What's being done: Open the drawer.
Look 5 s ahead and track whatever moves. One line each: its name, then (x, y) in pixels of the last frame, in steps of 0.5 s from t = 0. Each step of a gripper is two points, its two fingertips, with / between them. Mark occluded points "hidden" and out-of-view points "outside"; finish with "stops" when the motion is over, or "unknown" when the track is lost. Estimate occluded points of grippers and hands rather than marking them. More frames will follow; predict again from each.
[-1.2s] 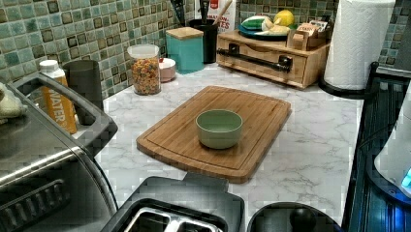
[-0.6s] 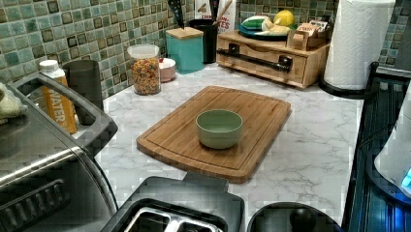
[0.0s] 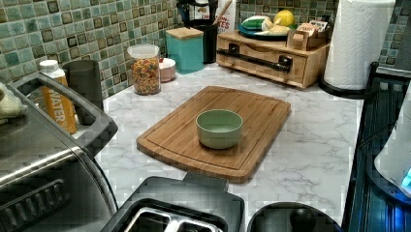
black robot gripper: (187, 27)/(212, 24) (213, 30)/(236, 23) (230, 35)/(252, 26) (232, 44)/(252, 30) (233, 56)/(249, 41) (235, 66)/(250, 52) (235, 71)/(251, 58) (242, 82)/(257, 70) (244, 87)/(260, 73) (243, 86)/(260, 74) (235, 87)/(254, 76)

